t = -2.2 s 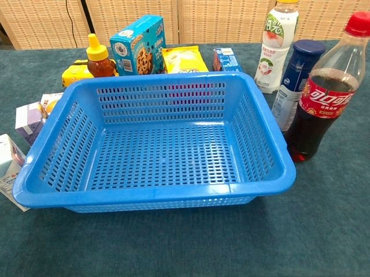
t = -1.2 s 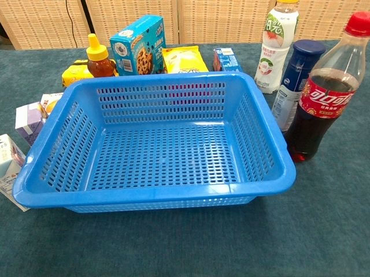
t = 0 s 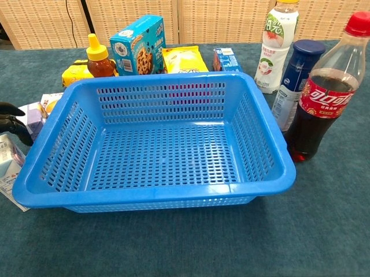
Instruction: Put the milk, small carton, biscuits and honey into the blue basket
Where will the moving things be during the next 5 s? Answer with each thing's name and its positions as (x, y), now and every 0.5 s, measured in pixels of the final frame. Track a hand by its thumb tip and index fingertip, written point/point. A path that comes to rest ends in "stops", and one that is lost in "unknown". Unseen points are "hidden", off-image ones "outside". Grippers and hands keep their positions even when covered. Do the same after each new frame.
white and blue milk carton: (16, 172) (5, 164) (16, 120) (72, 113) (140, 155) (171, 170) (189, 177) stops
small purple carton: (36, 127) (36, 127) (36, 127) (36, 127) (36, 127) (36, 127) (36, 127) (36, 127) (36, 127) (34, 125) (24, 86)
left five-fingered robot hand: (0, 188)/(31, 144) (0, 185)/(2, 156) outside (42, 124)/(62, 89) (100, 160)/(142, 109) (92, 163)/(163, 77) outside (6, 134)/(41, 75) (22, 144)/(65, 85) (32, 147)/(63, 103) (17, 105)/(34, 74)

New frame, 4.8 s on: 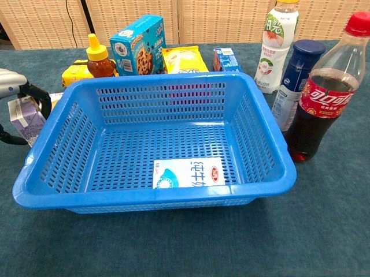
small purple carton: (31, 122) (14, 31) (120, 88) (185, 124) (197, 131) stops
yellow biscuit packet: (90, 74) (90, 74) (90, 74) hidden (90, 74) (90, 74) (90, 74) (90, 74) (88, 74) (65, 35) (61, 2)
left five-fingered robot hand: (29, 142)/(45, 118) (0, 49)/(18, 9) (113, 110)/(133, 80) (165, 127)/(209, 64) (131, 64)/(160, 0) (34, 44)/(55, 3) (60, 70)/(82, 23) (75, 81)/(98, 48) (85, 83)/(99, 60) (66, 41)/(82, 24) outside

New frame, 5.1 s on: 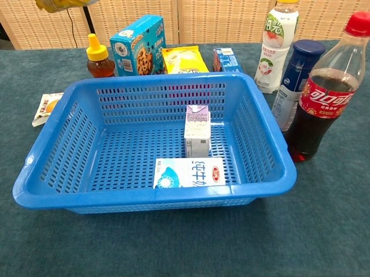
yellow biscuit packet: (65, 0) (138, 72) (144, 124) (128, 146) stops
honey bottle with yellow cap: (103, 69) (103, 69) (103, 69) (103, 69) (103, 69) (103, 69) (103, 69) (103, 69) (96, 56) (75, 21) (75, 20)
left five-fingered robot hand: outside (119, 89)/(166, 46) (125, 137)/(173, 108) (102, 129)/(171, 62) (45, 50)/(53, 0) (53, 76)/(60, 21) (79, 85)/(95, 44) (92, 85)/(108, 56) (91, 74)/(103, 49) (79, 36)/(82, 8) (70, 32)/(85, 11)

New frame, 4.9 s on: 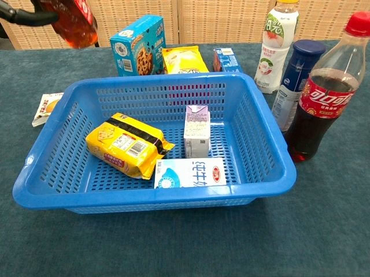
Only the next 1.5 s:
honey bottle with yellow cap: (65, 9) (117, 63) (178, 89) (165, 107)
left five-fingered robot hand: (58, 17)/(72, 0) (114, 89)/(135, 56) (175, 110)/(188, 66) (132, 77)/(145, 3)

